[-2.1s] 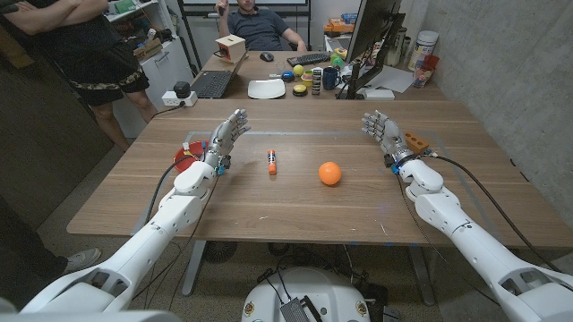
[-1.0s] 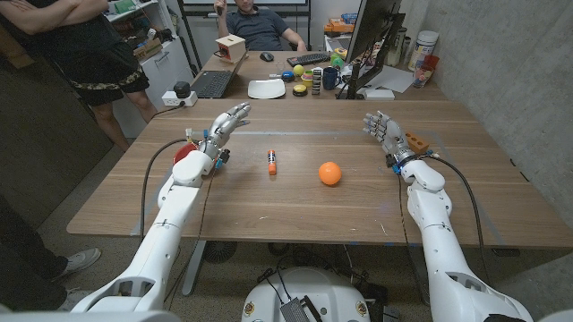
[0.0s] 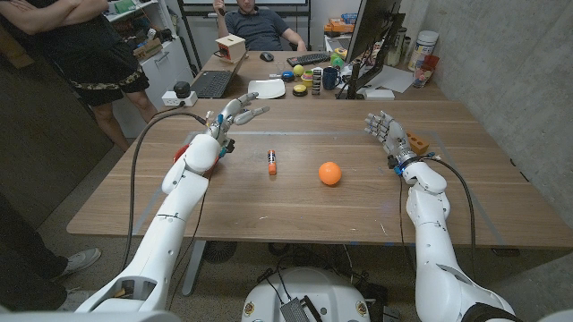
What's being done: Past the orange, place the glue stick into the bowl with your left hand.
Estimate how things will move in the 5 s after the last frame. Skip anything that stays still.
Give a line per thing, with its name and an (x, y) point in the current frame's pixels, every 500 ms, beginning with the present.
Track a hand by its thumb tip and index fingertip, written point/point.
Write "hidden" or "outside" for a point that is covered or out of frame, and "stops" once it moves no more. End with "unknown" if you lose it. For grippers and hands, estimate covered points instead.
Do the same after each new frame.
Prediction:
left robot hand: (269, 108)/(258, 94) (276, 110)/(263, 94) (282, 112)/(268, 93) (286, 116)/(271, 97) (289, 121)/(272, 103) (291, 126)/(273, 109) (293, 133)/(274, 114) (294, 140)/(275, 118) (294, 148)/(276, 123) (292, 153)/(269, 133) (289, 159)/(258, 148)
right robot hand: (381, 112)/(369, 115) (383, 111)/(369, 114) (384, 110)/(370, 113) (384, 109)/(370, 112) (385, 107)/(370, 111) (386, 106)/(371, 109) (387, 105)/(371, 108) (388, 103)/(372, 107) stops

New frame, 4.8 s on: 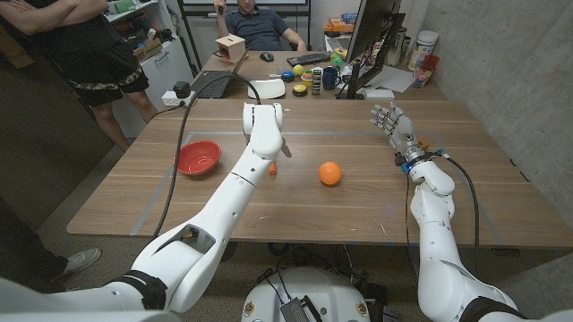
orange glue stick: (272, 162) (272, 162) hidden (272, 162) (271, 162) (272, 162) (271, 158) (270, 151) (267, 146) (262, 146) (253, 148)
left robot hand: (290, 157)/(261, 143) (286, 163)/(252, 157) (278, 165)/(251, 158) (276, 164)/(260, 164) (275, 163)/(264, 164) (275, 163)/(265, 164) (275, 159)/(264, 159) (273, 152)/(263, 152) (271, 147)/(260, 147) (265, 147)/(254, 147) (257, 149)/(246, 149)
right robot hand: (391, 103)/(375, 106) (394, 104)/(377, 106) (397, 105)/(379, 106) (403, 105)/(384, 106) (406, 103)/(387, 105) (406, 103)/(387, 105) (404, 103)/(385, 105) (403, 103)/(384, 105) (404, 103)/(384, 105) stops

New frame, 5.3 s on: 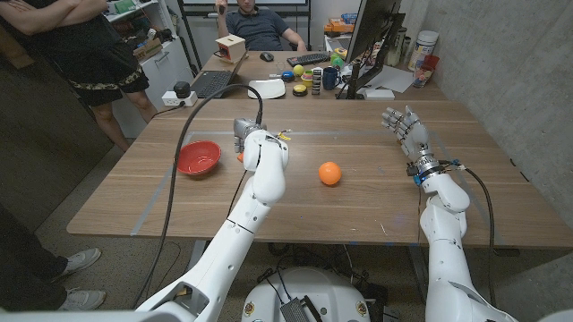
orange glue stick: (247, 150) hidden hidden hidden (195, 155) (186, 155) (176, 154) (176, 153) (182, 154) (186, 156) (187, 157)
left robot hand: (252, 151)/(241, 151) (241, 153)/(230, 152) (230, 154)/(218, 153) (219, 156)/(207, 154) (206, 156)/(195, 152) (192, 157)/(183, 150) (182, 156)/(174, 148) (182, 156)/(173, 148) (188, 157)/(178, 149) (192, 159)/(182, 152) (193, 160)/(183, 153)

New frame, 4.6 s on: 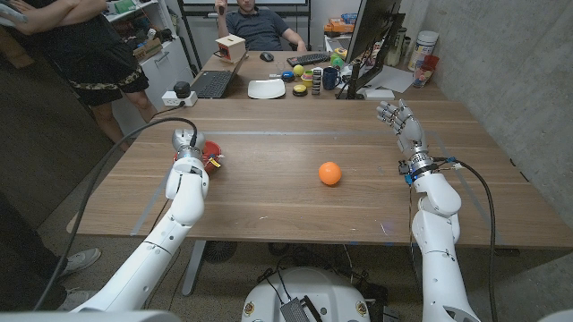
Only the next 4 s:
orange glue stick: (187, 157) (187, 157) hidden hidden hidden hidden (198, 163) stops
left robot hand: (192, 159)/(183, 152) (193, 160)/(183, 153) (196, 161)/(182, 153) (198, 162)/(181, 154) (199, 159)/(177, 151) (198, 156)/(176, 148) (195, 152)/(173, 143) (193, 147)/(170, 137) (191, 141)/(168, 131)

